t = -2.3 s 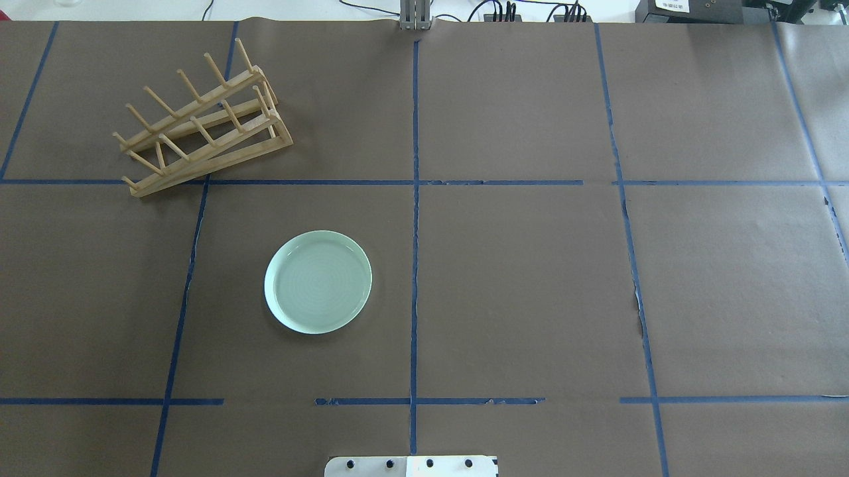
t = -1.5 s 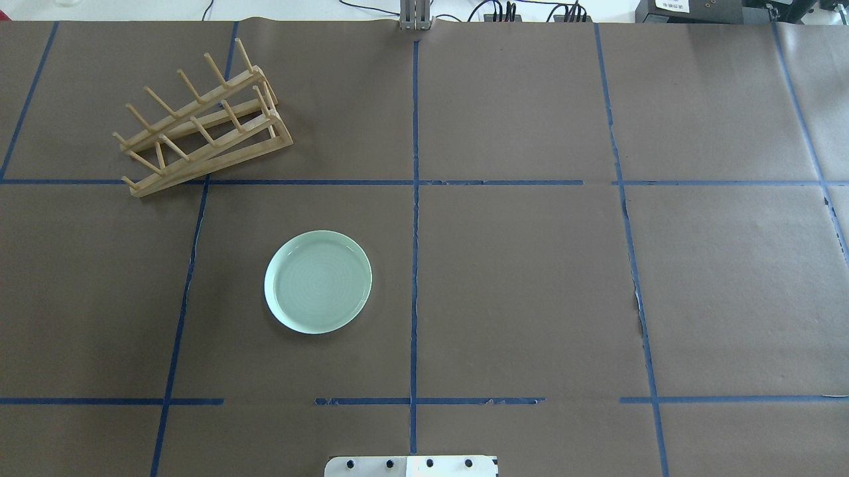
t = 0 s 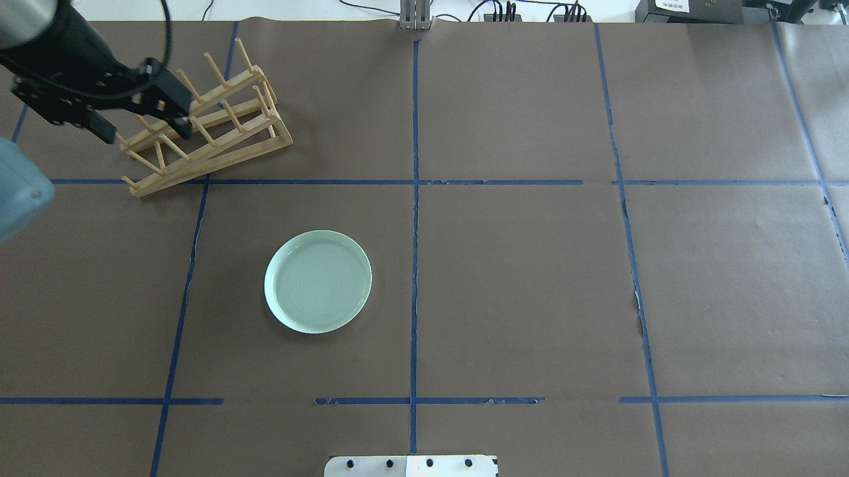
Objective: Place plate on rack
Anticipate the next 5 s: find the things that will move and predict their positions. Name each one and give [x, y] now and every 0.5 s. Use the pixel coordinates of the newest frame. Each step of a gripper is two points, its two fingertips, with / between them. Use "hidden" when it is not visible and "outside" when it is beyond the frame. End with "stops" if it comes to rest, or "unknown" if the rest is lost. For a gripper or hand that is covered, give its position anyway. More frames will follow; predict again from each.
pale green plate: [318, 282] [318, 282] [318, 282] [318, 282] [318, 282] [318, 282] [318, 282] [318, 282] [317, 283] [311, 284] [295, 274]
robot's left gripper: [134, 151]/[204, 146] [266, 238]/[330, 228] [310, 237]/[366, 230] [328, 256]/[379, 253] [336, 266]/[382, 262] [342, 277]/[385, 274] [348, 281]/[384, 279] [354, 282]/[379, 280] [358, 282]/[375, 281] [367, 281]/[368, 281] [353, 276]/[355, 276]

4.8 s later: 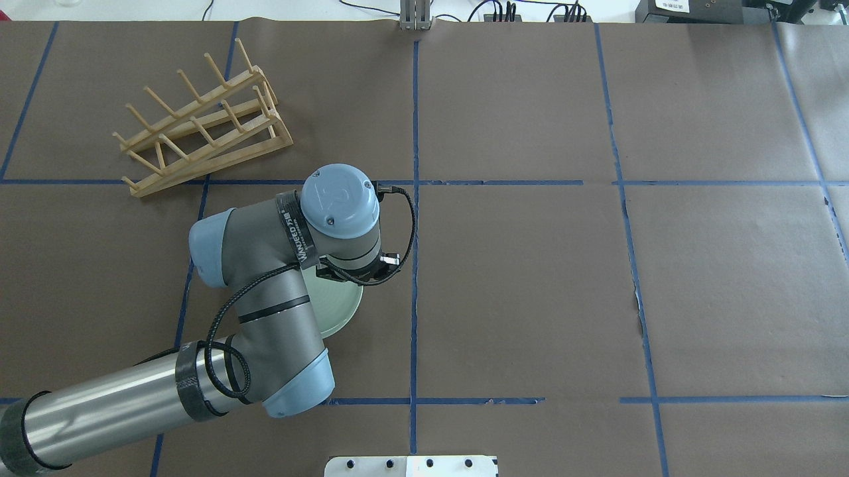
pale green plate: [308, 285] [270, 243] [198, 136] [117, 54] [99, 46] [98, 55] [106, 57] [126, 49] [152, 45] [179, 42] [206, 39]
robot's left gripper: [362, 281]/[364, 281] [333, 241]/[335, 241] [249, 108]/[251, 108] [148, 6]/[150, 6] outside outside outside outside outside outside outside

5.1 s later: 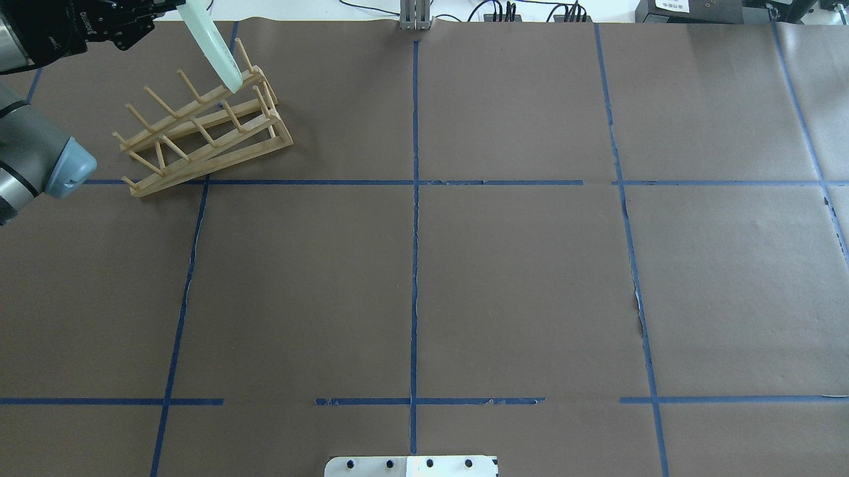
pale green plate: [210, 38] [214, 44] [219, 50] [221, 61] [223, 73] [230, 74] [237, 70] stops
robot's left gripper: outside [186, 2]/[186, 1] [202, 19]/[202, 18] [208, 33]/[208, 31] [206, 35]/[206, 33] [189, 45]/[190, 10] [167, 32]/outside [94, 12]/outside outside/[38, 2] outside outside

